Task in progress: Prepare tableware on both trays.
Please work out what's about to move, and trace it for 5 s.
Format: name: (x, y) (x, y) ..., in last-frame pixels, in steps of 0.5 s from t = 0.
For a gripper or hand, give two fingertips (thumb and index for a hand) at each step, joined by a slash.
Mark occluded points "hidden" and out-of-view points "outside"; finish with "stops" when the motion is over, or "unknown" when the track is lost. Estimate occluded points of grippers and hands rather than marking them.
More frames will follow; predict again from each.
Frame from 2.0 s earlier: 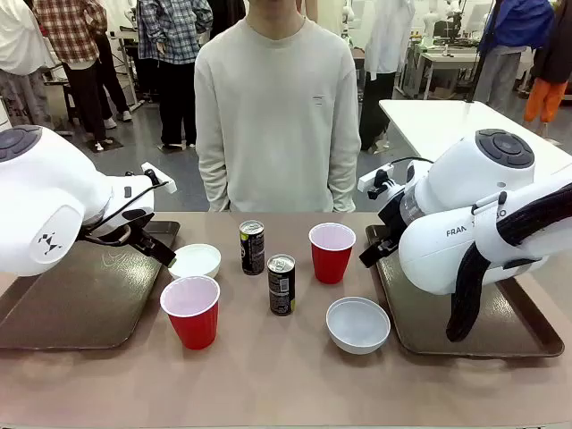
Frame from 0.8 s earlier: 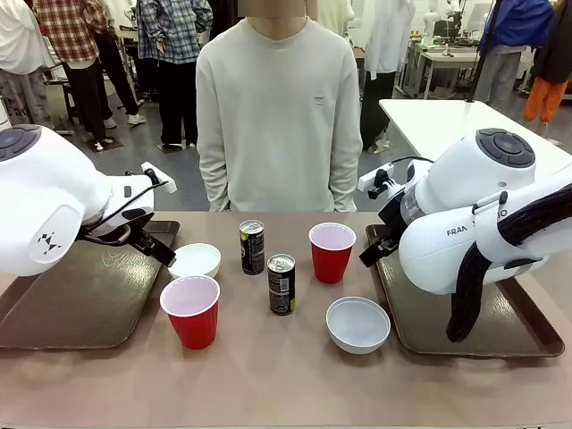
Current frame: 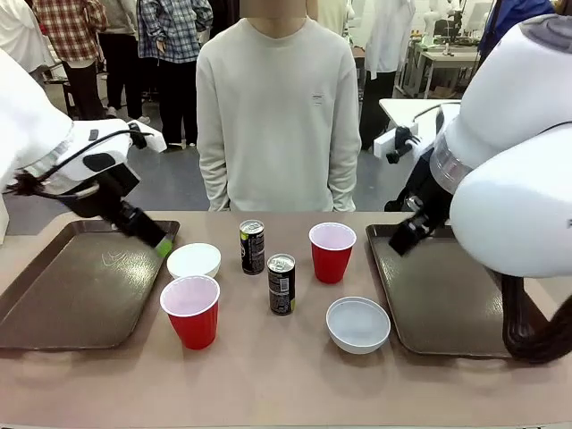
black soda can: (252, 248) (252, 248) (252, 248) (252, 248) (252, 248) (252, 248) (255, 238) (259, 223) (263, 208) (266, 160) (257, 125)
hand on the left: outside outside outside outside outside (234, 208)/(225, 215) (240, 206)/(237, 216) (248, 201)/(256, 218) (257, 197)/(276, 220) (257, 152)/(285, 168) (245, 114)/(277, 121)
robot's left gripper: (164, 254)/(133, 236) (158, 259)/(129, 241) (87, 161)/(94, 179) outside/(1, 198) outside outside stops
robot's right gripper: (439, 230)/(401, 258) (441, 248)/(403, 274) (469, 245)/(456, 236) (527, 242)/(543, 205) (546, 247)/(556, 211) (546, 248)/(557, 211) (560, 232)/(570, 194) (555, 165)/(526, 130) (495, 209)/(444, 199) (508, 201)/(459, 187) (461, 276)/(411, 278)

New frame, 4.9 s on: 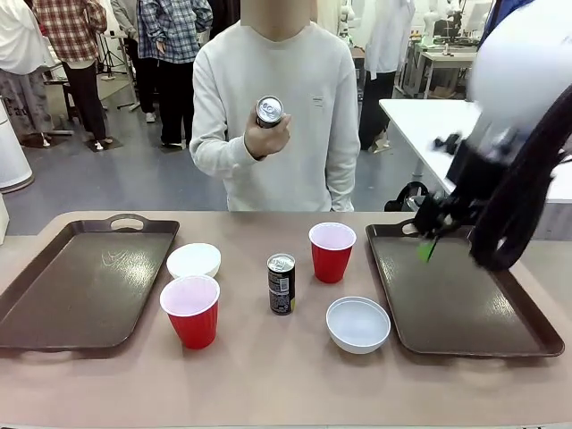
black soda can: (268, 116) (215, 158) (161, 201) (107, 243) stops
red plastic cup: (332, 252) (332, 252) (332, 252) (332, 252) (332, 252) (332, 252) (332, 252) (332, 252) (332, 252) (358, 238) (418, 242)
light grey bowl: (358, 325) (358, 325) (358, 325) (358, 325) (356, 323) (353, 320) (357, 314) (395, 289) (416, 268) (440, 246) (462, 265)
hand on the left: (256, 109)/(290, 117) (204, 135)/(225, 139) (153, 161)/(160, 161) (101, 187)/(96, 183) outside outside outside outside outside outside outside
hand on the right: outside outside outside outside outside outside (292, 190)/(298, 199) (307, 212)/(335, 227) (317, 235)/(355, 253) (342, 223)/(380, 240) (398, 232)/(436, 235)
robot's right gripper: (472, 261)/(422, 261) (426, 294)/(379, 296) (406, 296)/(361, 296) (388, 307)/(357, 308) (384, 317)/(370, 318) (379, 317)/(375, 317) (380, 315)/(379, 315) (438, 269)/(436, 270) (448, 269)/(446, 269) (476, 236)/(474, 236) (494, 245)/(492, 245)

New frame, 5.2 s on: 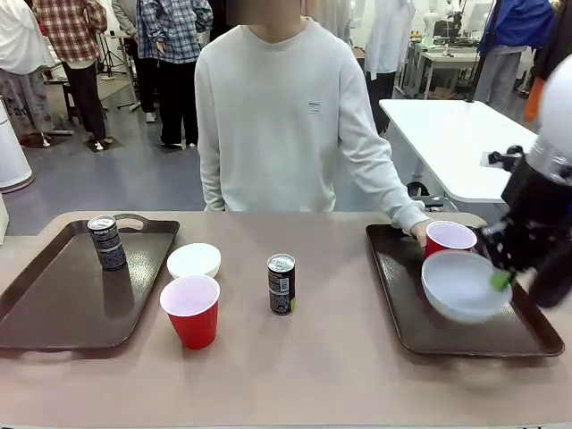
red plastic cup: (191, 311) (191, 311) (191, 311) (191, 311) (191, 311) (191, 311) (191, 311) (191, 311) (191, 311) (218, 223) (245, 135)
light grey bowl: (467, 286) (492, 296) (474, 254) (468, 243) (458, 261) (442, 288) (438, 299) (440, 300) stops
hand on the left: outside outside outside outside outside outside outside outside (227, 263)/(153, 298) (230, 197)/(203, 221) (233, 131)/(254, 144)
hand on the right: (424, 245)/(461, 240) (422, 212)/(456, 212) (320, 214)/(331, 223) outside outside outside outside outside outside outside outside
robot's right gripper: (501, 286)/(499, 285) (529, 300)/(527, 300) (508, 258)/(506, 258) (502, 248)/(500, 247) (488, 267)/(486, 267) (468, 291)/(466, 291) (480, 293)/(452, 289) (511, 279)/(465, 275) (543, 266)/(485, 261) (539, 273)/(481, 268) (527, 274)/(475, 266)

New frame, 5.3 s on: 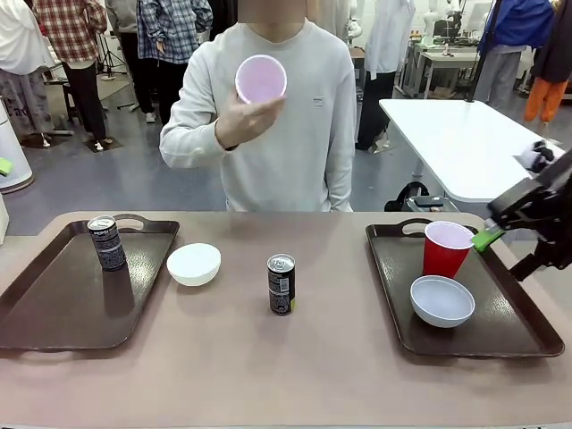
red plastic cup: (261, 82) (265, 99) (268, 116) (145, 190) (95, 223) (71, 243) (52, 258) stops
hand on the left: (235, 91)/(284, 98) (242, 100)/(282, 113) (248, 109)/(279, 128) (146, 159)/(125, 171) outside outside outside outside outside outside outside
robot's left gripper: (6, 172)/outside (43, 204)/outside (114, 193)/(63, 201) (97, 214)/(44, 218) (18, 280)/outside (46, 251)/outside (145, 202)/(98, 205) (180, 215)/(138, 217) (176, 215)/(133, 216) (189, 244)/(152, 239) (192, 257)/(158, 252)
robot's right gripper: (515, 276)/(478, 248) (569, 298)/(554, 249) outside stops

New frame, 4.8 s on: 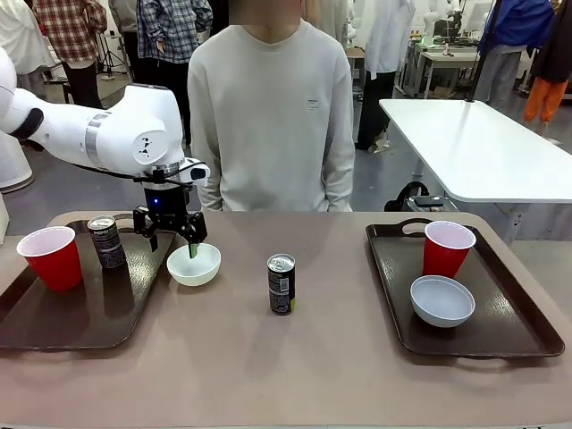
black soda can: (282, 284) (282, 284) (282, 284) (282, 283) (286, 236) (282, 154) (308, 162) (347, 210) (370, 221) (393, 232) (402, 237)
red plastic cup: (52, 258) (52, 258) (52, 258) (52, 258) (52, 258) (52, 258) (52, 258) (51, 257) (49, 252) (46, 248) (46, 246)
white bowl: (194, 265) (194, 265) (194, 265) (197, 265) (192, 241) (146, 236) (103, 249) (90, 260) (97, 271) (104, 282) (106, 287)
hand on the right: outside (291, 230)/(305, 244) (279, 255)/(298, 275) (269, 272)/(290, 294) (275, 224)/(294, 242) (287, 142)/(275, 156) (312, 147)/(303, 163) (338, 189)/(352, 205) (354, 198)/(369, 207) (371, 207)/(386, 209) outside
robot's left gripper: (193, 256)/(156, 250) (187, 262)/(164, 258) (181, 267)/(172, 265) (178, 264)/(176, 264) (180, 247)/(178, 246) (119, 226)/(117, 226) (70, 254)/(68, 254) (66, 262)/(65, 262) (77, 281)/(75, 281) (91, 285)/(76, 285) (97, 277)/(63, 276)

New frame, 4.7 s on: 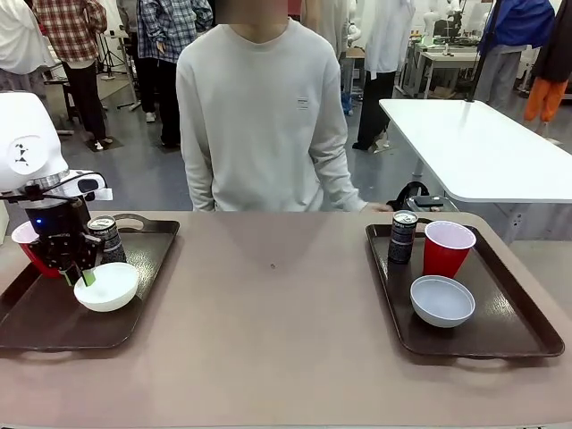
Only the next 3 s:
robot's left gripper: (94, 283)/(71, 283) (98, 269)/(60, 268) (111, 234)/(70, 240) (112, 232)/(70, 239) (112, 233)/(71, 240) (97, 200)/(80, 224) outside

